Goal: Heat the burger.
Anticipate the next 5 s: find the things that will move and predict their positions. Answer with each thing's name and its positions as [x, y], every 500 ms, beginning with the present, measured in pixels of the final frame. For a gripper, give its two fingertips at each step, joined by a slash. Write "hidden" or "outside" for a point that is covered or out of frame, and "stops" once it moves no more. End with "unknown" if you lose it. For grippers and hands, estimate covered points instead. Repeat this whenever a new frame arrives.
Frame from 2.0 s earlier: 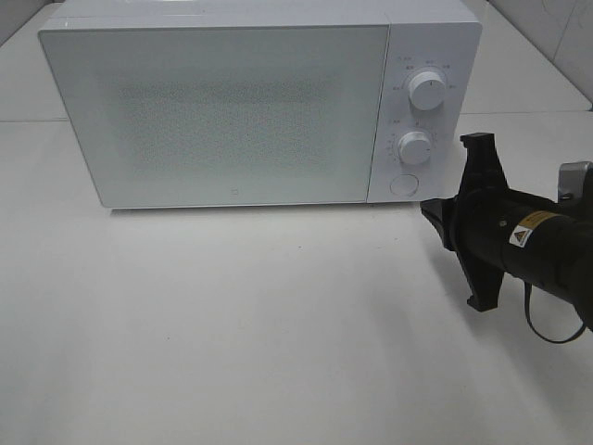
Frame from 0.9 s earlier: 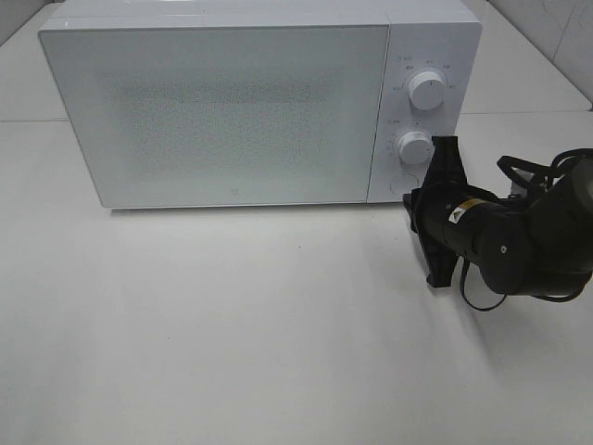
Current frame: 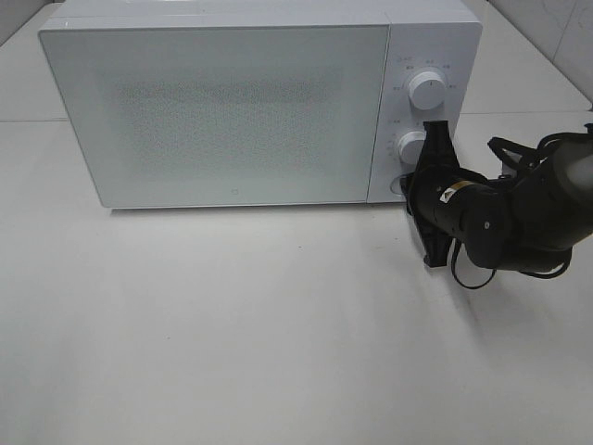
white microwave door: [223, 118] [223, 118] [223, 127] [174, 179] [136, 197] stops
right gripper: [401, 181]/[402, 186] [400, 180]/[401, 185] [393, 181]/[394, 186] [392, 182]/[393, 187] [395, 179]/[396, 184] [397, 169]/[397, 174] [383, 161]/[384, 166] [390, 135]/[405, 195] [404, 169]/[437, 216] [443, 204]/[496, 209] [455, 207]/[508, 185]

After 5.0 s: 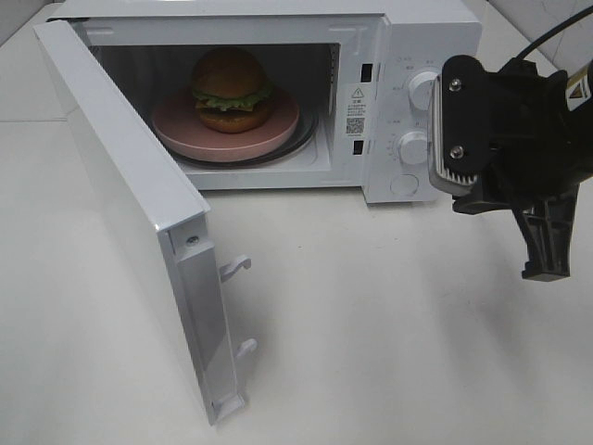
burger: [232, 90] [232, 90] [232, 90] [232, 90] [232, 90] [232, 90] [232, 90] [232, 90] [232, 90] [236, 88] [269, 93]
pink plate: [225, 121] [225, 121] [225, 121] [225, 121] [225, 121] [225, 121] [225, 121] [225, 121] [225, 121] [228, 119] [256, 125]
right gripper: [455, 207]/[508, 185] [448, 225]/[489, 193] [393, 220]/[430, 189] [341, 212]/[374, 183] [303, 195]/[335, 169] [269, 181]/[302, 156] [239, 168]/[273, 143] [227, 157]/[261, 135] [224, 157]/[258, 135] [231, 148]/[243, 139] [232, 154]/[235, 148]

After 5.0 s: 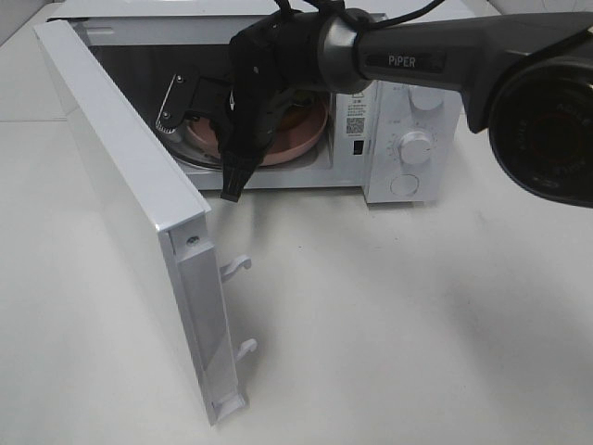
burger: [269, 93] [270, 97] [266, 104] [262, 113] [260, 123] [293, 131] [342, 131] [394, 145] [449, 164] [521, 169] [577, 175]
pink plate: [256, 125] [256, 132] [255, 143] [255, 155] [255, 166] [286, 177] [333, 183] [381, 201] [436, 223] [510, 233] [573, 236]
right gripper: [232, 154]/[235, 148] [231, 162]/[235, 156] [238, 177]/[241, 172] [254, 200]/[257, 193] [271, 219]/[272, 210] [310, 241]/[311, 233] [361, 256]/[361, 247] [410, 286]/[407, 270] [466, 318]/[461, 297] [540, 334]/[536, 310] outside

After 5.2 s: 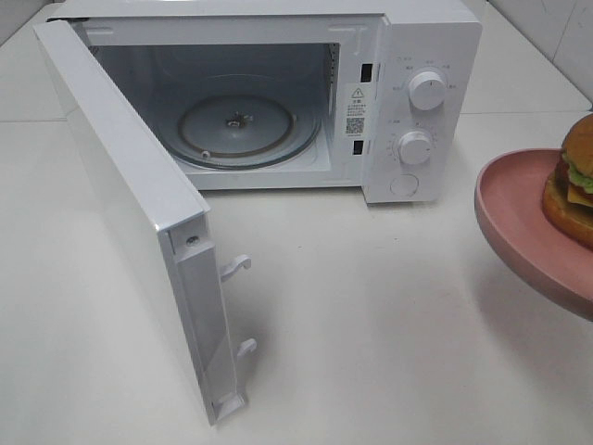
pink plate: [591, 238] [591, 232] [591, 233] hidden hidden hidden hidden hidden [591, 297] stops
right gripper: outside outside outside outside [591, 254]/[591, 241] [591, 261]/[591, 250] [591, 269]/[591, 258] [591, 301]/[591, 291] [591, 315]/[591, 304] [571, 315]/[591, 297] [550, 276]/[574, 255]

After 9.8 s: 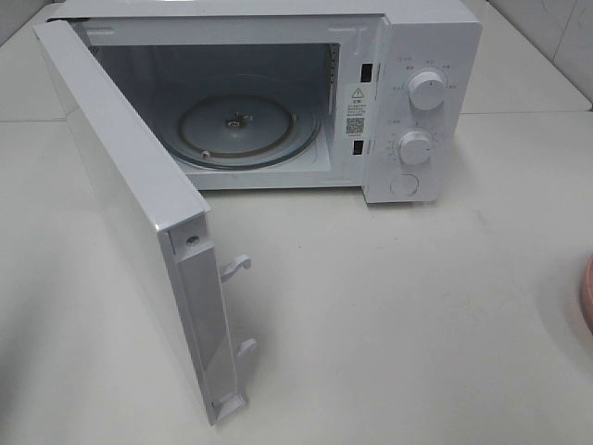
white microwave door: [132, 199] [132, 199] [132, 199] [132, 199] [150, 189] [194, 164] [217, 139] [223, 124] [223, 121] stops
left gripper: outside outside outside [17, 126]/[19, 134] [93, 131]/[95, 139] [144, 125]/[145, 133] [187, 103]/[189, 111] [223, 93]/[225, 101] [279, 95]/[280, 103] [323, 93]/[324, 100] [341, 84]/[342, 92]

